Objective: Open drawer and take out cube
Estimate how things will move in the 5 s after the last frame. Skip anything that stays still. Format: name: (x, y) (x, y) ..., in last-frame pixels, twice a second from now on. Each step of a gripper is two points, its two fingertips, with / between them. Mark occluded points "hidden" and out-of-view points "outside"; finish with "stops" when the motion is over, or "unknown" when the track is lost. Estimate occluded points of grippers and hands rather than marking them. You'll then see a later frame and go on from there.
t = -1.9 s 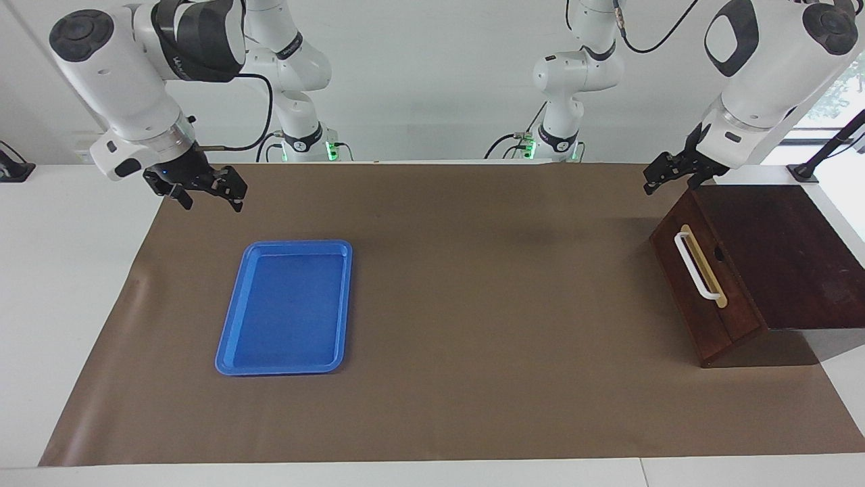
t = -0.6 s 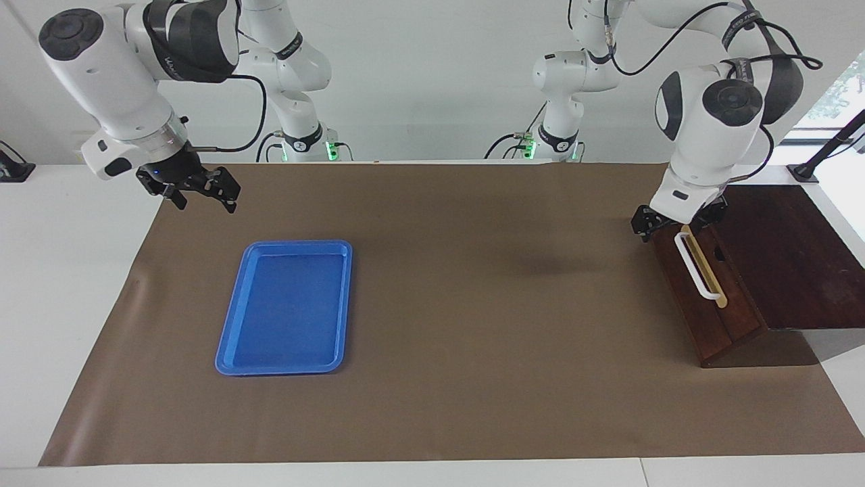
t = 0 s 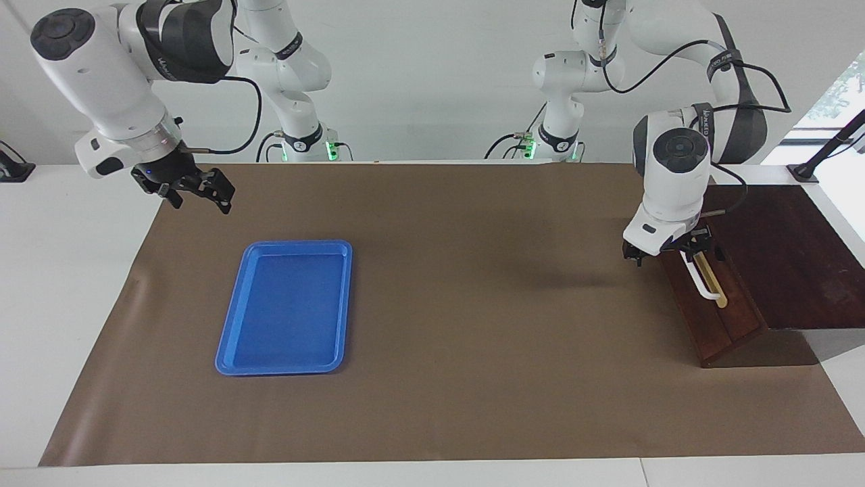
yellow cube: hidden hidden hidden hidden hidden (699, 250) (683, 250) (667, 250) (658, 251) stops
wooden drawer with white handle: (747, 275) (747, 275) (747, 275) (746, 275) (732, 275) (715, 275) (700, 275) (685, 275) (677, 275) stops
robot's left gripper: (642, 263)/(688, 258) (657, 271)/(702, 266) (654, 275)/(698, 271) (652, 279)/(697, 275) (634, 283)/(678, 278) (614, 285)/(657, 280) (594, 287)/(636, 282) (580, 288)/(621, 283) (571, 285)/(611, 280) (583, 276)/(625, 268) (642, 267)/(675, 244)
robot's right gripper: (181, 205)/(226, 210) (183, 204)/(228, 210) (182, 204)/(227, 211) (184, 205)/(228, 211) (183, 204)/(228, 211) (181, 204)/(225, 210) (180, 203)/(223, 210) (178, 202)/(221, 210) (177, 201)/(220, 209) (187, 200)/(222, 217) (224, 202)/(242, 230)

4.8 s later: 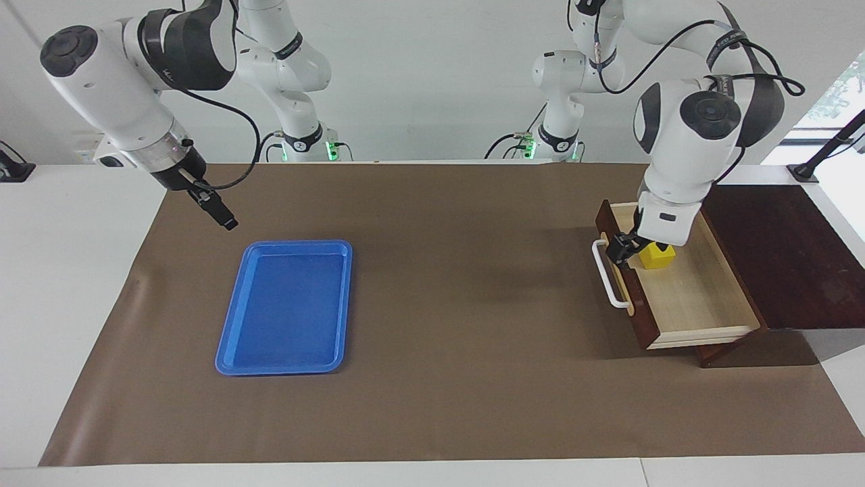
yellow cube: (657, 253) (657, 253) (657, 253) (656, 252) (654, 251) (653, 250) (640, 243) (583, 236) (523, 247) (499, 257) (495, 258)
robot's left gripper: (620, 265)/(659, 248) (689, 274)/(697, 239) (692, 271)/(677, 235) (678, 263)/(661, 229) (670, 263)/(653, 232) (670, 259)/(659, 240) (674, 251)/(662, 231) (601, 244)/(589, 225) (528, 258)/(519, 239) (513, 266)/(503, 246) (512, 268)/(502, 249)
robot's right gripper: (209, 200)/(232, 225) (252, 206)/(261, 238) (295, 218)/(296, 254) (333, 233)/(330, 270) (374, 251)/(377, 287) (391, 254)/(393, 291) (419, 247)/(425, 283) (427, 245)/(431, 282) (422, 251)/(429, 286) (418, 244)/(431, 275) (421, 248)/(436, 279)

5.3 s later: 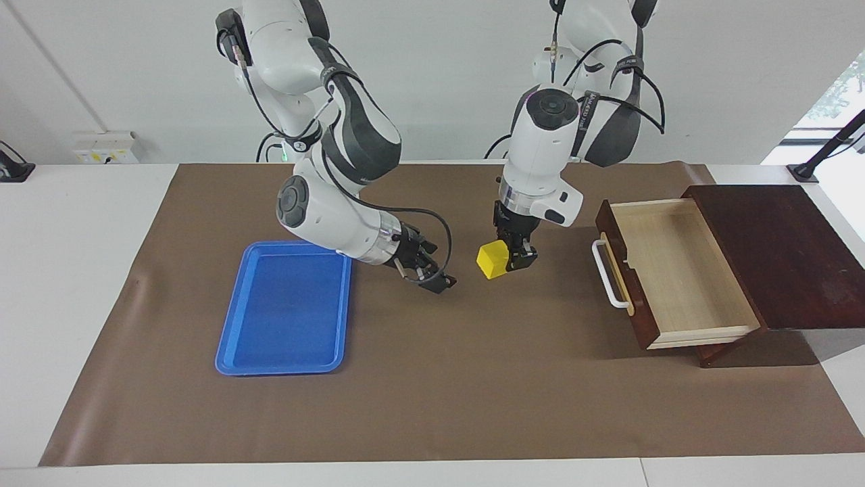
robot's right gripper: (434, 252)/(451, 282) (453, 250)/(472, 279) (458, 246)/(478, 276) (461, 245)/(480, 275) (460, 251)/(479, 281) (469, 250)/(490, 279) (473, 247)/(495, 275) (473, 250)/(492, 277) (476, 257)/(489, 276) stops

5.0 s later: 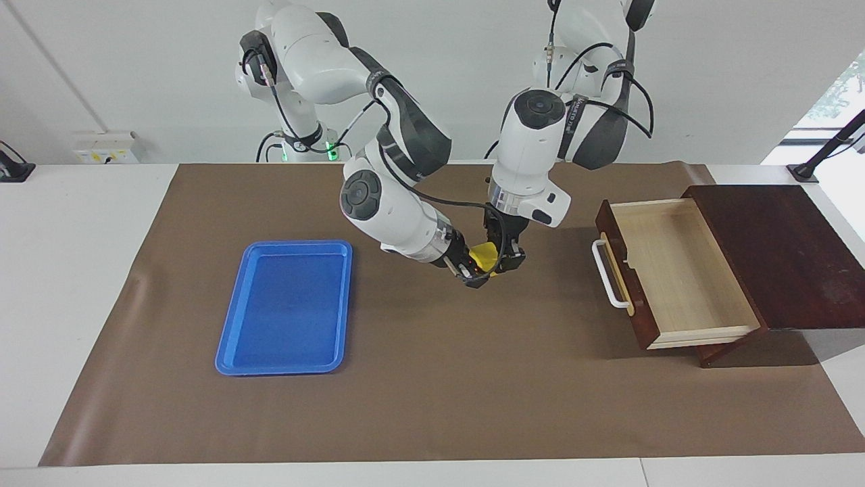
yellow cube: (484, 258) (479, 264) (426, 285) (342, 311) (295, 315) (285, 304) (286, 300) stops
wooden drawer with white handle: (676, 275) (676, 275) (676, 275) (676, 275) (678, 275) (697, 275) (730, 275) (746, 275) stops
robot's left gripper: (501, 271)/(492, 251) (530, 280)/(511, 247) (595, 289)/(571, 255) (629, 288)/(607, 254) (629, 287)/(612, 252) (656, 284)/(640, 248) (705, 279)/(688, 243) (719, 276)/(703, 241) (717, 275)/(705, 240) (686, 245)/(696, 214) (649, 215)/(684, 203)
robot's right gripper: (472, 259)/(485, 278) (467, 263)/(479, 282) (420, 285)/(427, 307) (333, 307)/(332, 331) (291, 310)/(288, 332) (285, 295)/(282, 316) (287, 294)/(284, 314) (292, 293)/(289, 313) (290, 284)/(285, 316) (271, 252)/(277, 283) (244, 208)/(270, 230)

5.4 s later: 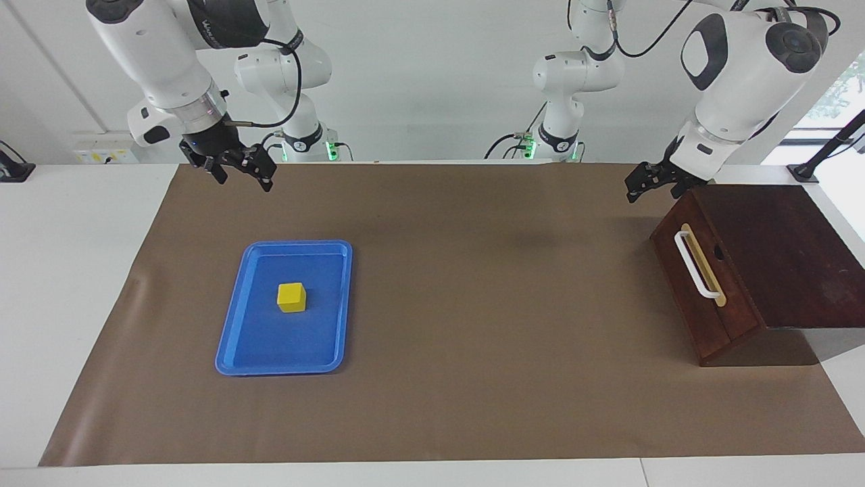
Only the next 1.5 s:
robot's right gripper: (225, 181)/(267, 188) (209, 187)/(256, 186) (205, 190)/(253, 190) (198, 190)/(246, 190)

